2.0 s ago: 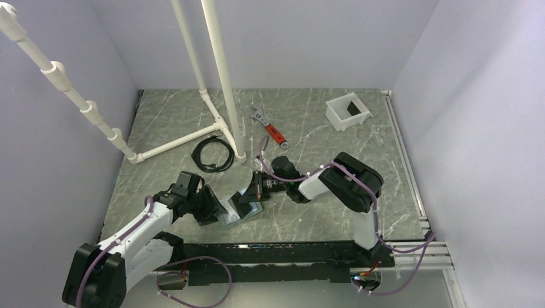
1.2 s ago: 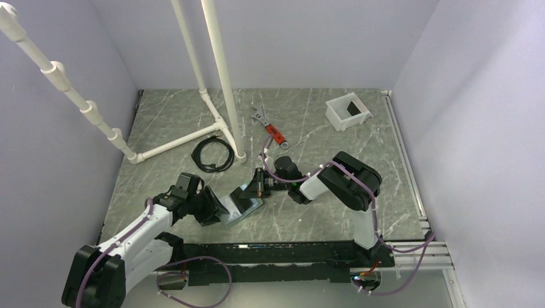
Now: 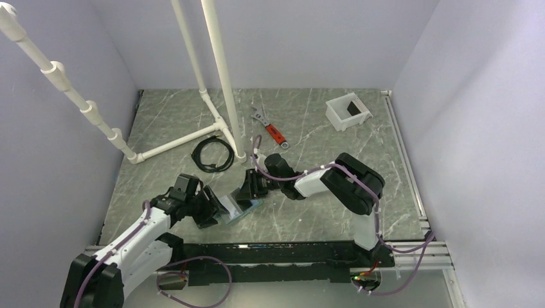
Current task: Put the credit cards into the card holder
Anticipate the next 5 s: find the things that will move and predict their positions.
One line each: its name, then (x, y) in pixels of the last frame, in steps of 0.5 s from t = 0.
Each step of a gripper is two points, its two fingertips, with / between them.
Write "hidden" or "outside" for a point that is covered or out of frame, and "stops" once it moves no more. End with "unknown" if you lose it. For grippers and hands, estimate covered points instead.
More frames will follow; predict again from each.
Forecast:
black credit card: (240, 200) (238, 202) (231, 206) (230, 207) (233, 205) (237, 203) (260, 191) (261, 191) hidden hidden hidden
green card holder: (236, 206) (236, 206) (235, 205) (237, 205) (240, 204) (244, 201) (264, 190) (262, 192) stops
robot's left gripper: (217, 221)/(228, 211) (216, 221)/(223, 215) (216, 222)/(223, 216) (211, 223)/(223, 212) (206, 224)/(217, 214) (206, 220)/(219, 208) (221, 210)/(231, 201) (228, 205)/(236, 198) (231, 197)/(238, 192) stops
robot's right gripper: (236, 198)/(241, 197) (235, 200)/(243, 197) (227, 206)/(234, 203) (238, 196)/(247, 192) (250, 193)/(259, 193) (257, 196)/(258, 196) (279, 186)/(281, 186) (258, 190)/(262, 190) (253, 194)/(258, 193) stops

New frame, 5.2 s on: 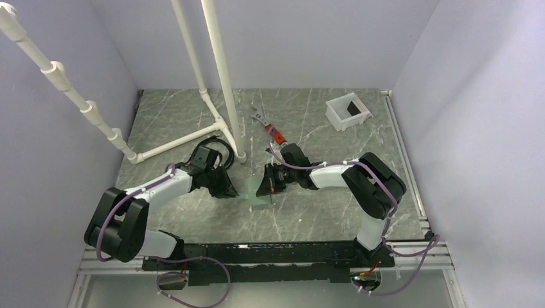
robot's left gripper: (235, 195)/(237, 193) (244, 188)/(244, 188) (251, 188)/(251, 188) (252, 189)/(252, 189) (252, 188)/(252, 188) (252, 187)/(252, 187) (256, 188)/(256, 188) (257, 187)/(257, 187) (258, 187)/(258, 187) (251, 185)/(259, 182) (240, 190)/(252, 188)

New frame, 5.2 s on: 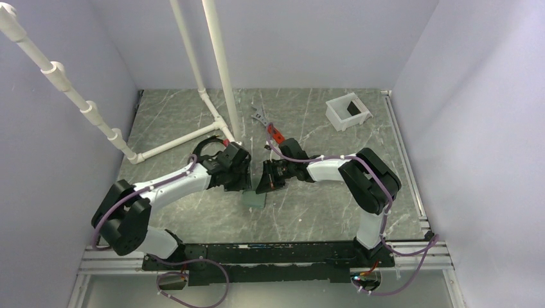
robot's left gripper: (240, 188)/(251, 187) (241, 188)/(245, 188) (242, 187)/(244, 187) (245, 187)/(245, 187) (248, 188)/(248, 188) (250, 189)/(250, 189) (250, 188)/(250, 188) (252, 188)/(252, 188) stops
robot's right gripper: (256, 192)/(257, 192) (256, 192)/(257, 192) (256, 192)/(257, 192) (256, 192)/(256, 192) (256, 192)/(256, 192) (255, 192)/(256, 192) (255, 192)/(256, 192) (255, 192)/(256, 192) (255, 192)/(255, 192) (262, 189)/(264, 189) (264, 188)/(267, 188)

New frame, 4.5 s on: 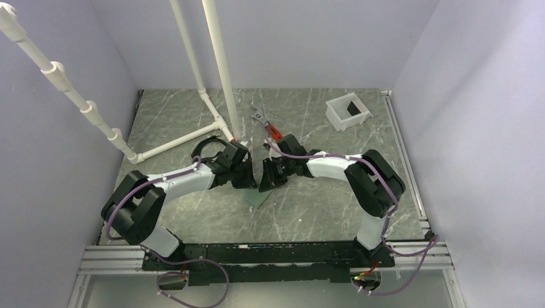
green card holder: (260, 192) (259, 194) (259, 194) (262, 196) (263, 195) (263, 197) (261, 199) (255, 200) (253, 201) (249, 206) (250, 206)
robot's left gripper: (256, 186)/(256, 186) (256, 187)/(256, 187) (254, 191)/(254, 191) (260, 194)/(260, 194) (263, 194)/(263, 194) (251, 192)/(262, 191) (241, 192)/(257, 189) (223, 203)/(241, 195) (232, 216)/(243, 210) (223, 194)/(235, 190) (238, 192)/(242, 190)
robot's right gripper: (260, 190)/(262, 190) (265, 189)/(268, 188) (261, 185)/(264, 184) (259, 184)/(262, 183) (257, 183)/(260, 183) (258, 187)/(263, 185) (267, 199)/(273, 197) (252, 196)/(259, 195) (259, 188)/(265, 187) (259, 212)/(264, 211) (260, 189)/(266, 184)

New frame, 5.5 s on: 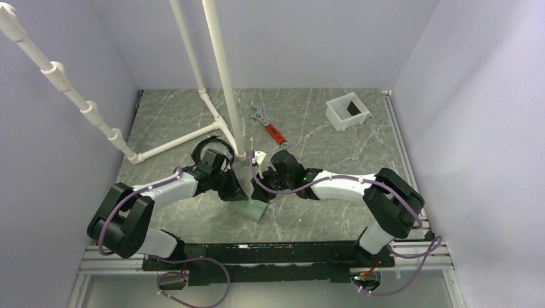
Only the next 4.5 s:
robot's left gripper: (247, 198)/(247, 197) (249, 197)/(249, 197) (249, 197)/(250, 197) (250, 197)/(250, 196) (250, 197)/(250, 197) (250, 197)/(250, 196) (245, 197)/(251, 194) (235, 220)/(244, 211) (239, 211)/(248, 204) (243, 211)/(250, 206)

